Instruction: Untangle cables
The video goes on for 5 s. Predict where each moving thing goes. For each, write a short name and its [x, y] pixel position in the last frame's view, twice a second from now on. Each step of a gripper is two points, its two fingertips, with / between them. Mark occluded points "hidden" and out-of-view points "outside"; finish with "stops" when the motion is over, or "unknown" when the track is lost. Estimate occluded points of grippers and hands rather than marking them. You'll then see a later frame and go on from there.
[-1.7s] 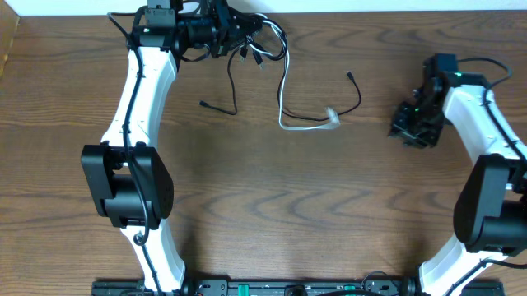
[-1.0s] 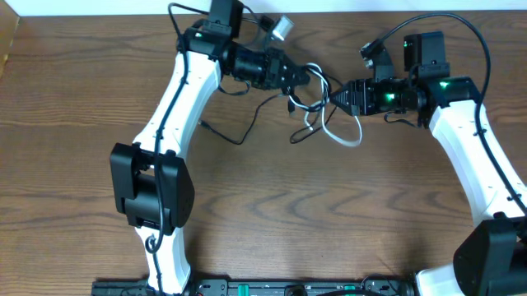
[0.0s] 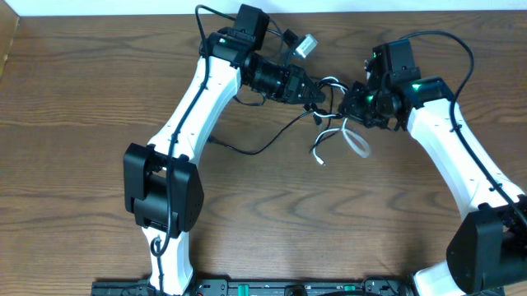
white cable: [338, 124] [329, 120] [319, 89] [306, 49] [293, 44] [282, 45] [282, 49] [301, 76] [298, 103] [311, 114] [319, 109]
long-tailed black cable: [280, 126] [270, 132] [272, 122] [287, 97] [282, 92] [285, 90] [299, 84] [321, 70] [305, 99] [276, 146] [299, 148]
looped black cable: [327, 111] [319, 111] [314, 87] [302, 45] [285, 46] [277, 47] [276, 51] [288, 70] [289, 89] [303, 100] [312, 102]
robot's left gripper: [323, 97]/[324, 98] [306, 98]/[307, 98] [298, 61]/[299, 60] [286, 27]/[287, 26] [275, 16]/[276, 15] [259, 14]/[260, 13] [268, 37]/[270, 37] [274, 77]/[275, 78] [287, 92]/[288, 93] [300, 98]/[301, 99] [308, 93]/[309, 93]
robot's right gripper: [343, 109]/[347, 111] [345, 109]/[346, 109] [328, 96]/[343, 96] [289, 101]/[304, 98] [280, 102]/[292, 95] [285, 95]/[285, 95] [316, 75]/[316, 75] [360, 46]/[360, 46] [394, 18]/[394, 18] [377, 46]/[382, 47] [323, 82]/[337, 83]

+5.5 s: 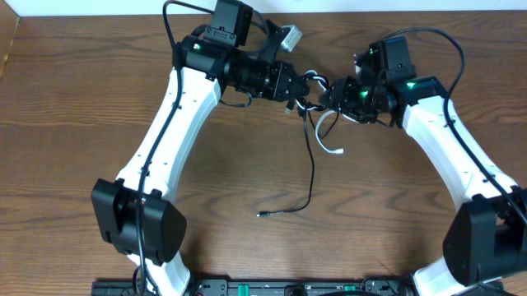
white cable: [324, 112] [354, 137] [365, 137] [365, 137] [365, 137] [358, 126] [352, 114] [354, 118] [351, 118] [345, 116] [341, 117]
long-tailed black cable: [302, 148] [309, 183] [310, 178] [310, 178] [310, 178] [308, 176] [306, 173] [309, 175] stops
looped black cable: [318, 104] [331, 129] [339, 125] [343, 125] [343, 125] [334, 118] [325, 111] [329, 113] [327, 113] [324, 112] [327, 116]
robot's left gripper: [307, 90]/[308, 90] [286, 82]/[287, 82] [306, 90]/[309, 91] [328, 99]/[345, 107] [336, 113]/[346, 120] [337, 115]/[338, 116] [340, 101]/[341, 101] [343, 102]/[344, 103] [338, 101]/[339, 101] stops
robot's right gripper: [324, 100]/[340, 108] [356, 131]/[370, 138] [359, 132]/[374, 138] [393, 116]/[414, 127] [392, 121]/[414, 132] [385, 122]/[408, 132] [369, 107]/[386, 115] [357, 100]/[372, 109] [349, 91]/[363, 104] [337, 96]/[349, 109] [336, 109]/[345, 118]

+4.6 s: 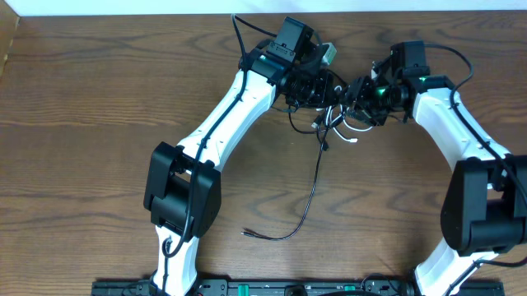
white cable: [343, 116] [341, 118] [342, 118] [350, 107] [355, 113] [360, 120] [363, 129] [370, 133] [388, 125] [399, 135] [405, 142]
long-tailed black cable: [307, 175] [308, 178] [315, 181] [333, 185] [335, 186] [336, 188] [334, 192] [336, 193] [346, 183] stops
looped black cable: [324, 112] [328, 118] [329, 127] [334, 129] [336, 131] [338, 132] [340, 134] [344, 134] [357, 127] [365, 127] [370, 127]
robot's left gripper: [337, 101]/[338, 101] [337, 101]/[338, 101] [332, 105]/[333, 105] [326, 104]/[340, 105] [345, 112]/[361, 115] [346, 117]/[361, 119] [346, 110]/[361, 113] [347, 121]/[359, 122] [346, 122]/[356, 124] [319, 100]/[329, 102] [325, 96]/[336, 100]
robot's right gripper: [334, 99]/[347, 112] [336, 109]/[346, 118] [342, 119]/[342, 119] [349, 107]/[349, 107] [351, 112]/[351, 112] [358, 114]/[358, 114] [357, 116]/[357, 116] [363, 103]/[363, 103] [393, 97]/[393, 97] [407, 99]/[407, 99] [401, 103]/[401, 103]

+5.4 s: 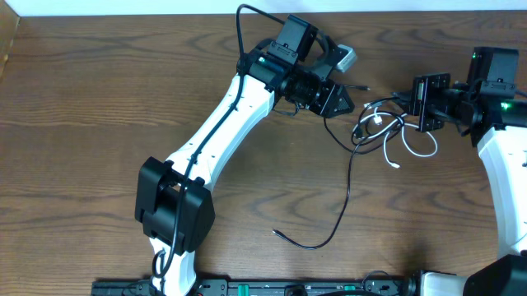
white cable: [395, 134] [384, 118] [377, 105] [382, 106] [384, 107] [384, 110] [326, 99] [300, 93] [308, 86] [312, 94] [319, 86]
long-tailed black cable: [342, 179] [338, 172] [335, 165] [336, 162] [331, 159] [323, 155] [276, 156] [261, 159] [275, 154] [282, 156] [291, 168]
looped black cable: [366, 123] [359, 113] [355, 104] [360, 100] [364, 101] [366, 105] [313, 107] [294, 108] [312, 100] [319, 99] [332, 100]
robot's left gripper: [344, 103]/[353, 109] [336, 94]/[344, 101] [350, 89]/[357, 98] [357, 109]/[363, 116] [351, 95]/[352, 95] [327, 101]/[328, 102] [326, 81]/[327, 81] [327, 67]/[328, 68] [329, 40]/[330, 40] [333, 37]/[335, 37] [332, 27]/[333, 26]
robot's right gripper: [391, 94]/[391, 94] [383, 72]/[383, 72] [379, 73]/[379, 73] [378, 73]/[378, 73] [384, 72]/[384, 72] [438, 90]/[438, 90] [466, 125]/[469, 131] [417, 101]/[441, 117] [387, 93]/[406, 99] [332, 79]/[351, 78] [340, 92]/[348, 94]

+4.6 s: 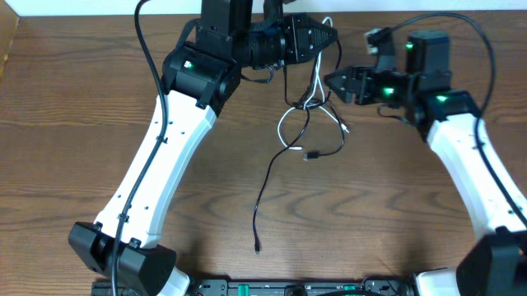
white cable: [312, 97] [320, 84] [298, 80] [252, 81] [227, 88] [284, 116] [309, 128] [312, 129] stops
long-tailed black cable: [282, 158] [293, 170] [305, 171] [258, 164] [231, 161] [281, 179] [301, 187] stops
looped black cable: [319, 100] [335, 100] [333, 95] [308, 69] [298, 61] [346, 117] [368, 141] [372, 144] stops
robot's left gripper: [335, 35]/[336, 35] [318, 18]/[319, 18] outside outside [266, 19]/[268, 19] [299, 47]/[313, 51] [282, 56]/[306, 67] [294, 85]/[312, 93] [308, 107]/[321, 118] [309, 101]/[320, 112] [310, 102]/[319, 111]
robot's right gripper: [323, 78]/[342, 77] [353, 100]/[360, 103] [385, 121]/[385, 122] [387, 123]/[387, 123] [405, 106]/[405, 106] [434, 123]/[434, 124] [463, 127]/[465, 129] [435, 117]/[461, 131] [433, 118]/[461, 132] stops

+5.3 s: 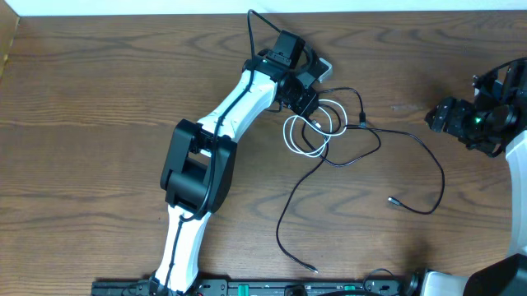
white cable: [314, 129] [315, 127] [319, 92] [315, 77] [310, 67] [301, 70] [295, 72] [291, 75] [277, 69] [280, 65] [280, 65]
looped black cable: [373, 145] [373, 145] [368, 137] [355, 132] [344, 128] stops
robot's left gripper: [313, 102]/[319, 107] [318, 103]/[318, 103] [327, 47]/[328, 48] [329, 3]/[330, 4] outside outside outside outside outside stops
robot's right gripper: [428, 116]/[460, 131] [427, 115]/[459, 130] [419, 106]/[449, 122] [387, 95]/[414, 104] [339, 102]/[366, 103] [320, 113]/[345, 119] [370, 133]/[395, 144] [339, 98]/[365, 101] [298, 111]/[313, 103] [305, 109]/[325, 98] [297, 116]/[308, 105]

